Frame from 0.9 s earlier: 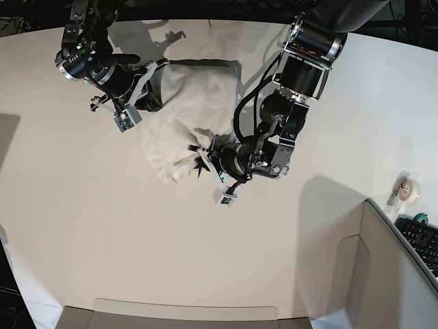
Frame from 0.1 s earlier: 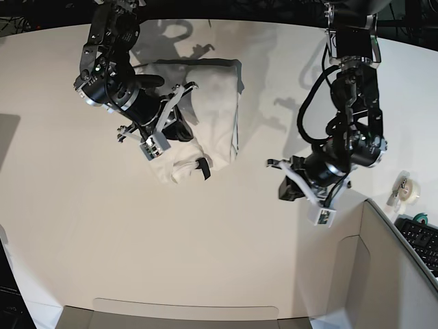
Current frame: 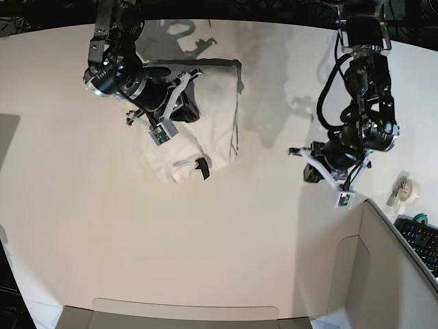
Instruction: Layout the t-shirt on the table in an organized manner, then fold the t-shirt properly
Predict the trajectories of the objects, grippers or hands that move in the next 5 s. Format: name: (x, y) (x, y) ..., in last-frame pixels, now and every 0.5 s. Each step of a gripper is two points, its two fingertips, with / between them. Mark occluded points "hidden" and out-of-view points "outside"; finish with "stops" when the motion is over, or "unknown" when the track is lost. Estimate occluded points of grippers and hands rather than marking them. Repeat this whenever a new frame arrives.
white t-shirt: (190, 119) (186, 119) (114, 115) (37, 113) (17, 112) (12, 111) stops
robot's left gripper: (299, 181)/(298, 181) (312, 137)/(312, 137) (312, 132)/(312, 132) (307, 131)/(307, 131) (307, 130)/(306, 130) (303, 129)/(303, 129) (304, 123)/(304, 123) (306, 80)/(306, 80) (305, 46)/(304, 46) outside outside
robot's right gripper: (195, 117)/(195, 117) (192, 105)/(192, 105) (119, 99)/(119, 99) (45, 101)/(45, 101) (22, 97)/(22, 97) outside (22, 108)/(22, 108) (90, 81)/(90, 81) (112, 27)/(112, 27) outside outside

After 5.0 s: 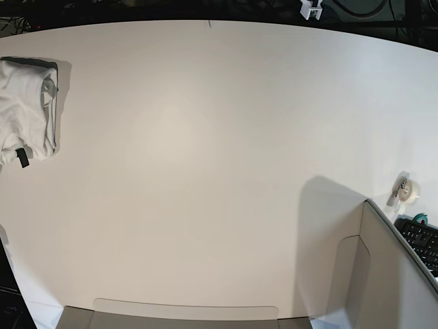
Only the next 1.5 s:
robot's left gripper: outside outside (273, 2)/(273, 2) outside
robot's right gripper: outside outside outside (170, 0)/(170, 0)

